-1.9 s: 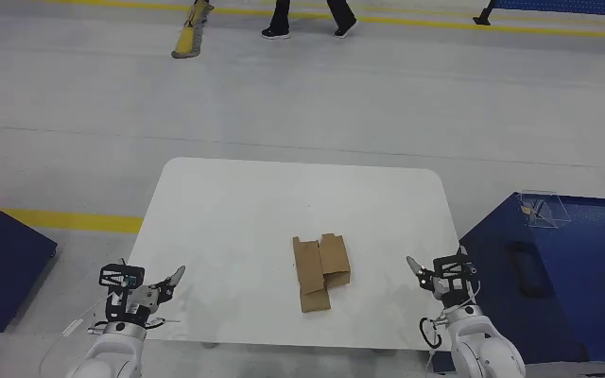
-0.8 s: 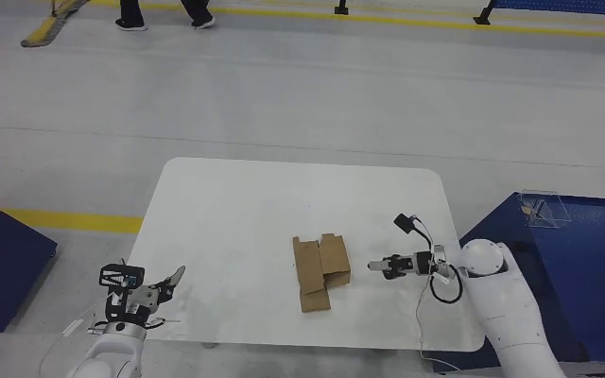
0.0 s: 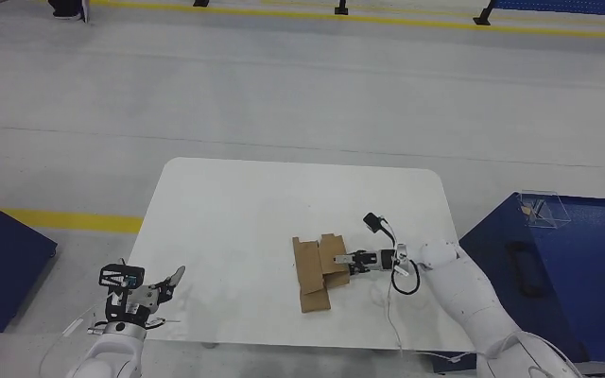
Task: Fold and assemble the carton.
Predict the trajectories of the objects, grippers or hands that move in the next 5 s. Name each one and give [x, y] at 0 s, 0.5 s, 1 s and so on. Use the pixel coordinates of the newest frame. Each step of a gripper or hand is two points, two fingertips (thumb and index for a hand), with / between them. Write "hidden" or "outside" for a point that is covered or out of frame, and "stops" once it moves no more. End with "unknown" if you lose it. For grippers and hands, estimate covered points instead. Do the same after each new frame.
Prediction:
brown cardboard carton: [319, 269] [308, 267] [288, 223] [325, 210] [324, 217] [327, 204] [363, 143] [395, 112] [401, 123] [363, 144] [354, 153]
right gripper: [335, 259]/[347, 266] [330, 261]/[334, 263] [319, 216]/[321, 215] [368, 211]/[370, 208] [368, 217]/[370, 215] [372, 207]/[373, 205] [374, 179]/[376, 175] [396, 156]/[397, 153] [414, 149]/[419, 146] [399, 172]/[404, 168] [396, 180]/[400, 176]

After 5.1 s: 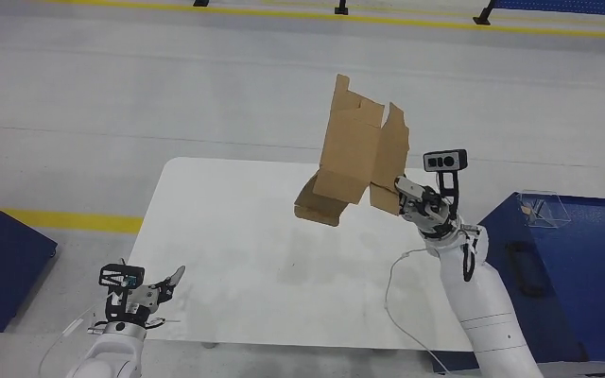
brown cardboard carton: [354, 154] [381, 123] [393, 135] [333, 201] [354, 171] [376, 140] [374, 125] [372, 109] [366, 112] [345, 183] [368, 191]
right gripper: [396, 180]/[401, 177] [407, 167]/[414, 163] [413, 174]/[421, 170] [380, 212]/[378, 209] [387, 204]/[389, 200] [393, 197]/[400, 192] [404, 178]/[407, 176] [416, 160]/[413, 161] [416, 158]/[412, 160] [375, 222]/[378, 218] [378, 223]/[384, 219]

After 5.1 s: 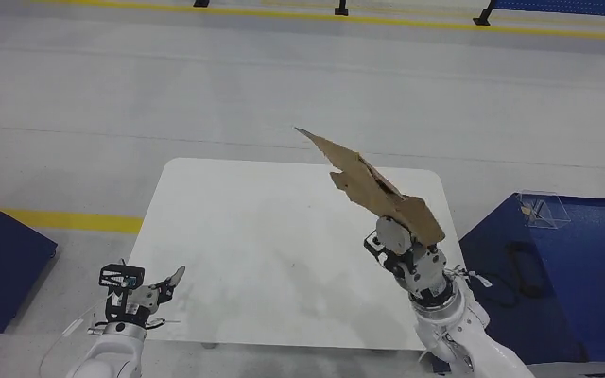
brown cardboard carton: [375, 189] [332, 231] [329, 238] [321, 252] [305, 265] [288, 278] [282, 274] [283, 258] [285, 243] [287, 248] [284, 237]
yellow dust mop: hidden hidden hidden [16, 81] [73, 84] [144, 87] [219, 92] [297, 96] [375, 101] [458, 106] [539, 112]
left gripper: [183, 266]/[123, 260] [183, 266]/[123, 260] [183, 266]/[123, 260] [205, 266]/[154, 262] [230, 273]/[197, 271] [254, 281]/[242, 282] [265, 277]/[262, 279] [267, 264]/[265, 267] [269, 250]/[268, 254] [273, 256]/[272, 259] [231, 235]/[253, 243]
right gripper: [381, 220]/[387, 216] [367, 251]/[370, 246] [368, 254]/[371, 250] [357, 262]/[360, 258] [340, 270]/[343, 267] [323, 278]/[326, 275] [318, 277]/[319, 271] [322, 269]/[320, 259] [326, 261]/[320, 247] [310, 268]/[316, 266] [313, 259]/[316, 259]

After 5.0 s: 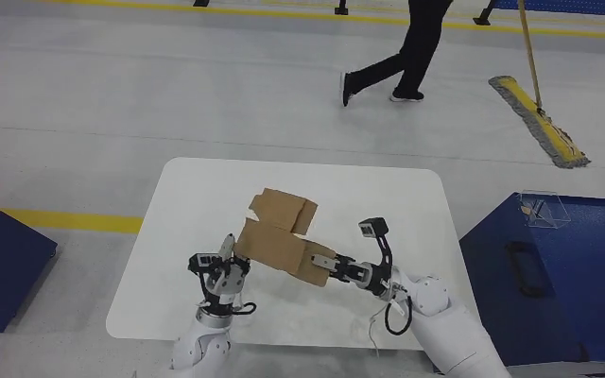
brown cardboard carton: [284, 237] [307, 272] [306, 293] [305, 308] [307, 299] [309, 290] [313, 295] [316, 297] [309, 298] [310, 304] [316, 295]
yellow dust mop: [539, 112] [592, 102] hidden hidden hidden hidden hidden hidden hidden hidden hidden
left gripper: [231, 235]/[253, 243] [188, 224]/[235, 232] [232, 247]/[264, 258] [265, 263]/[287, 278] [260, 258]/[281, 273] [268, 264]/[270, 275] [276, 280]/[274, 285] [275, 286]/[272, 288] [280, 296]/[277, 298] [289, 302]/[287, 303] [298, 302]/[295, 305]
right gripper: [313, 259]/[316, 259] [324, 275]/[327, 274] [325, 288]/[328, 287] [325, 297]/[328, 296] [326, 293]/[329, 292] [330, 287]/[333, 287] [331, 292]/[334, 291] [333, 295]/[336, 294] [329, 296]/[332, 295] [324, 302]/[327, 300] [331, 292]/[334, 291]

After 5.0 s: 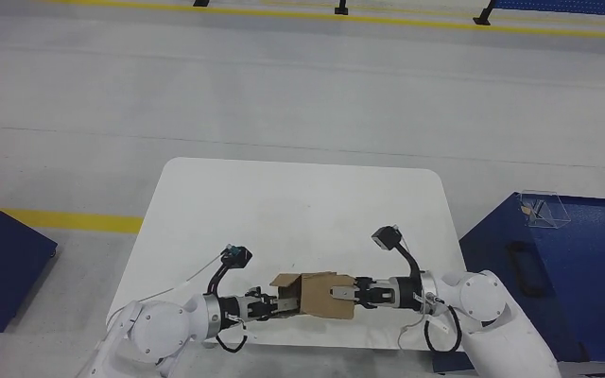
brown cardboard carton: [316, 295] [310, 303] [307, 301] [304, 293] [302, 284] [299, 275] [295, 265] [292, 260] [292, 257] [292, 256] [291, 266]
left gripper: [298, 302]/[295, 305] [301, 303]/[299, 306] [302, 297]/[300, 305] [300, 287]/[299, 302] [298, 277]/[298, 300] [300, 273]/[300, 294] [302, 271]/[302, 287] [301, 268]/[301, 283] [301, 265]/[301, 280] [301, 263]/[301, 279] [297, 272]/[297, 288]
right gripper: [331, 292]/[334, 291] [329, 300]/[332, 299] [337, 297]/[337, 295] [352, 287]/[346, 282] [367, 276]/[356, 270] [364, 268]/[364, 260] [349, 266]/[364, 257] [333, 281]/[346, 272] [337, 275]/[352, 262] [331, 282]/[346, 265] [340, 273]/[355, 258]

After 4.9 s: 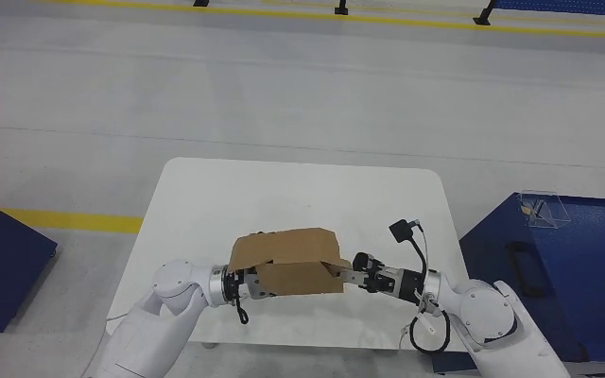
brown cardboard carton: [289, 262] [296, 285] [300, 286] [302, 290] [301, 289] [295, 282] [296, 284] [295, 285] [292, 276] stops
yellow dust mop: hidden [600, 146] [543, 172] [467, 161] [387, 145] [296, 130] [185, 145] [85, 147] [26, 117] hidden hidden
left gripper: [297, 268]/[297, 284] [297, 288]/[297, 301] [301, 290]/[301, 303] [304, 291]/[304, 303] [305, 289]/[305, 301] [301, 282]/[302, 295] [302, 285]/[303, 298] [302, 286]/[303, 300] [296, 276]/[299, 290] stops
right gripper: [339, 274]/[354, 259] [344, 268]/[358, 255] [349, 258]/[363, 248] [339, 275]/[354, 260] [336, 281]/[351, 265] [337, 276]/[353, 263] [333, 280]/[346, 266] [330, 282]/[342, 266] [343, 286]/[358, 268] [338, 288]/[358, 269] [328, 290]/[348, 270]
human hand: outside outside outside outside [480, 70]/[460, 75] [393, 61]/[377, 63] [247, 49]/[239, 50] [93, 35]/[89, 36] outside outside outside

